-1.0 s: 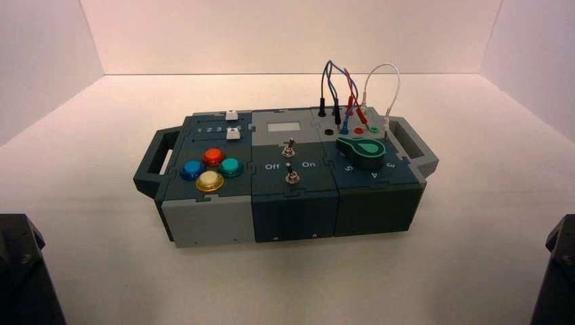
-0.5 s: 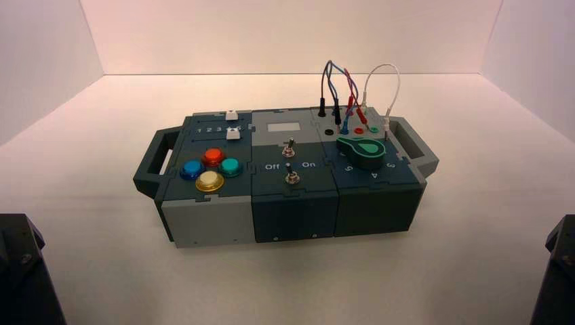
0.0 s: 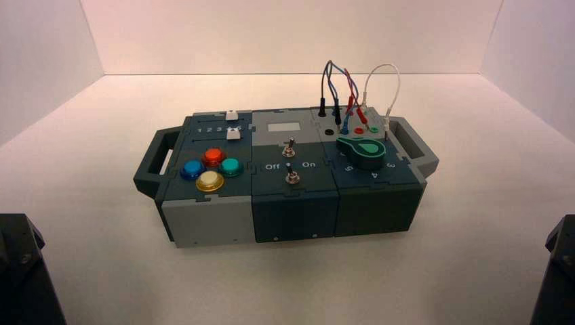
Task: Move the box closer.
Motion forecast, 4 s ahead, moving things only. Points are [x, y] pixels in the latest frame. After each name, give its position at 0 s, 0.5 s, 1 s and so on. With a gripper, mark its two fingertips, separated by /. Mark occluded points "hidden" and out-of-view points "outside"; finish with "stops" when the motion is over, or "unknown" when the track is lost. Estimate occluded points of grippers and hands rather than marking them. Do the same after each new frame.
control box with buttons and wires: [288, 172] [288, 172] [288, 172] [288, 172] [288, 172] [290, 176] [293, 189] [296, 203] [297, 211]
robot's left gripper: outside outside [183, 20]/[183, 20] [220, 78]/[220, 78] [233, 101]/[233, 101] [231, 112]/[231, 112] [228, 123]/[228, 123] [235, 133]/[235, 133] [228, 137]/[228, 137]
robot's right gripper: outside outside [383, 13]/[383, 13] [339, 69]/[339, 69] [338, 103]/[338, 103] [342, 113]/[342, 113] [347, 121]/[347, 121] [357, 126]/[357, 126] [361, 130]/[361, 130]

